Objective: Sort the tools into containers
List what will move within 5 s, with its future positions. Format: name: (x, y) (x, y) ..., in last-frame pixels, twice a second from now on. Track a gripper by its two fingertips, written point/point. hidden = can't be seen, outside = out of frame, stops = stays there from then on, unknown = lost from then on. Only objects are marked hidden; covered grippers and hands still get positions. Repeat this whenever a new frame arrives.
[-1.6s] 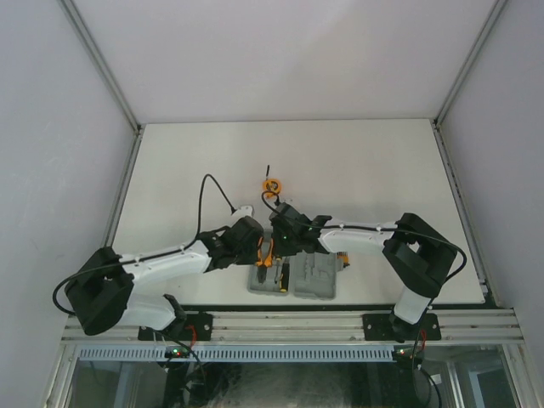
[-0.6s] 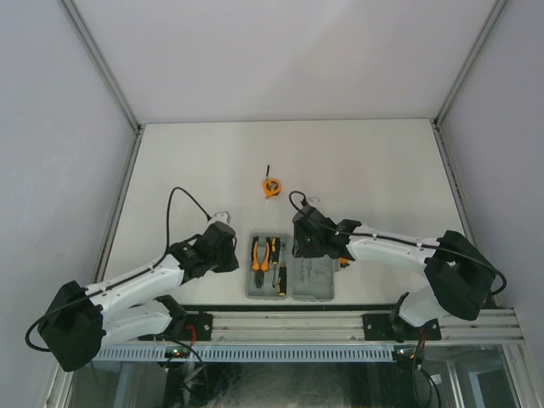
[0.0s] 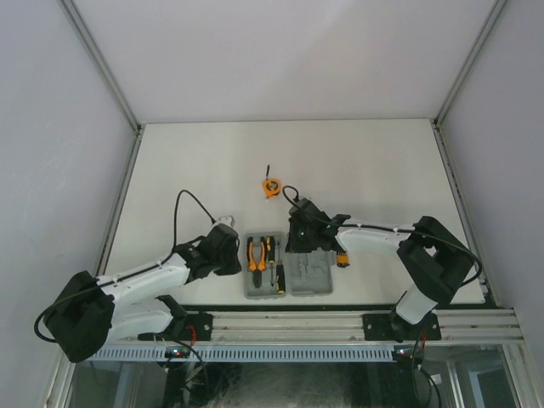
left gripper: (241, 263)/(239, 269) (235, 262)/(233, 268) (229, 260)/(228, 266) (230, 259)/(228, 265) (232, 259)/(230, 265) (231, 256)/(229, 263) (230, 252)/(228, 260) stops
right gripper: (287, 250)/(292, 252) (311, 252)/(316, 254) (334, 255)/(341, 257) (337, 258)/(345, 260) (337, 261)/(346, 263) (314, 242)/(320, 234) (282, 213)/(282, 190) (263, 196)/(272, 183) (261, 192)/(278, 188) (267, 193)/(284, 186) (274, 197)/(288, 188)

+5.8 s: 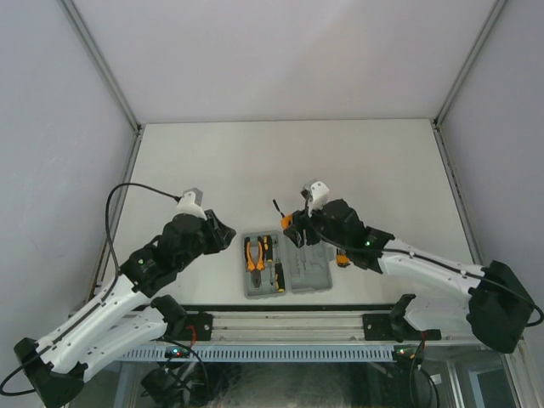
orange tape measure: (290, 223) (288, 235) (284, 233) (279, 222) (274, 224) (273, 226) (274, 229) (276, 242) (276, 250) (275, 254) (275, 256)
left gripper: (235, 231)/(232, 236) (250, 225)/(246, 231) (259, 222)/(255, 228) (264, 218)/(258, 226) (271, 218)/(264, 232) (277, 220)/(270, 237) (277, 224)/(271, 238) (277, 236)/(273, 245) (278, 243)/(274, 252) stops
right gripper: (289, 235)/(298, 215) (286, 245)/(294, 229) (282, 242)/(291, 226) (274, 230)/(287, 213) (270, 233)/(282, 215) (274, 239)/(282, 216) (277, 244)/(288, 219) (282, 257)/(293, 228) (282, 269)/(287, 236) (277, 270)/(281, 239) (275, 270)/(279, 243)

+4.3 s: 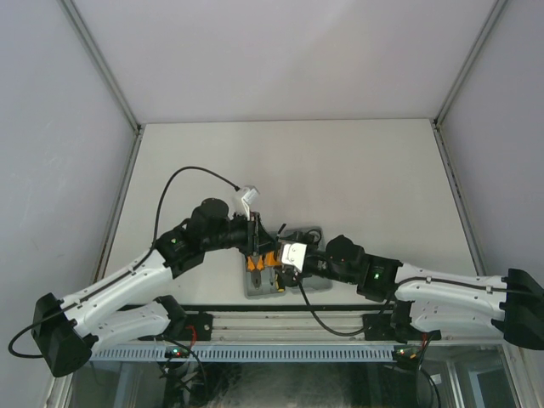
orange tape measure: (275, 253) (275, 255) (278, 257) (296, 256) (299, 255) (302, 258) (308, 259) (314, 269) (317, 275) (319, 278) (320, 279)
left gripper: (278, 245)/(274, 253) (277, 246)/(273, 254) (276, 243)/(271, 255) (267, 233)/(259, 244) (256, 229)/(250, 238) (255, 232)/(249, 241) stops
right gripper: (277, 270)/(282, 238) (275, 270)/(280, 242) (277, 269)/(283, 247) (291, 268)/(301, 247) (294, 268)/(300, 247) (297, 269)/(302, 249) (302, 269)/(307, 250) (309, 279)/(312, 259) (310, 284)/(315, 266) stops

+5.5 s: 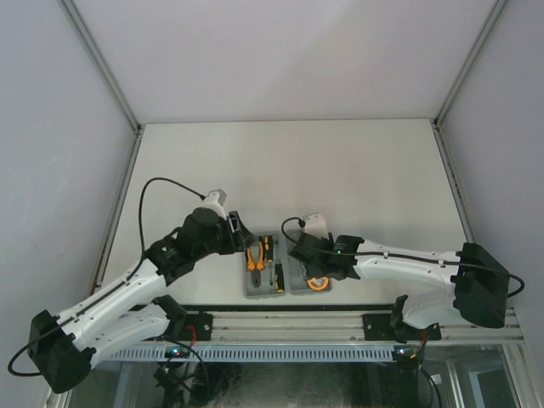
right gripper: (306, 277)/(313, 269) (303, 276)/(309, 270) (307, 278)/(312, 273) (311, 279)/(316, 275) (311, 280)/(317, 277) (309, 281)/(314, 278) (305, 284)/(310, 280) (306, 287)/(311, 284) (304, 289)/(309, 285) (301, 285)/(307, 281) (307, 288)/(312, 285)

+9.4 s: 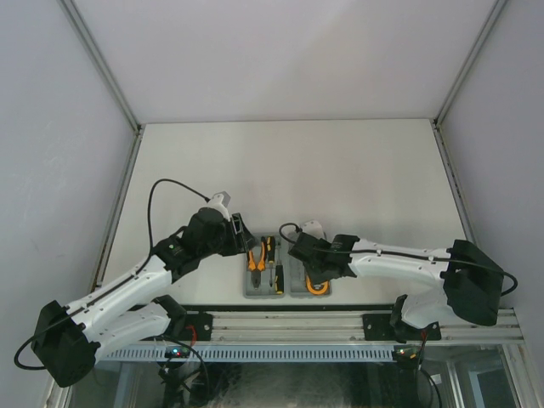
orange tape measure: (317, 284) (317, 284) (317, 284) (317, 284) (317, 283) (317, 283) (314, 275) stops
hex key set in orange holder: hidden hidden hidden hidden hidden (343, 258) (343, 258) (343, 258) (343, 258) (341, 257) (333, 250)
left gripper: (258, 241)/(252, 247) (257, 241)/(252, 247) (256, 241)/(251, 247) (255, 241)/(250, 247) (253, 241)/(248, 248) (252, 244)/(247, 251) (250, 246)/(245, 253) (249, 247)/(244, 254) (248, 247)/(243, 254) (249, 247)/(244, 253) (253, 240)/(248, 248)
right gripper: (313, 284)/(318, 281) (312, 284)/(317, 281) (311, 283)/(316, 281) (313, 280)/(318, 278) (327, 266)/(332, 265) (328, 256)/(334, 258) (320, 244)/(327, 245) (318, 239)/(329, 241) (328, 251)/(341, 252) (334, 260)/(348, 260) (330, 251)/(338, 256)

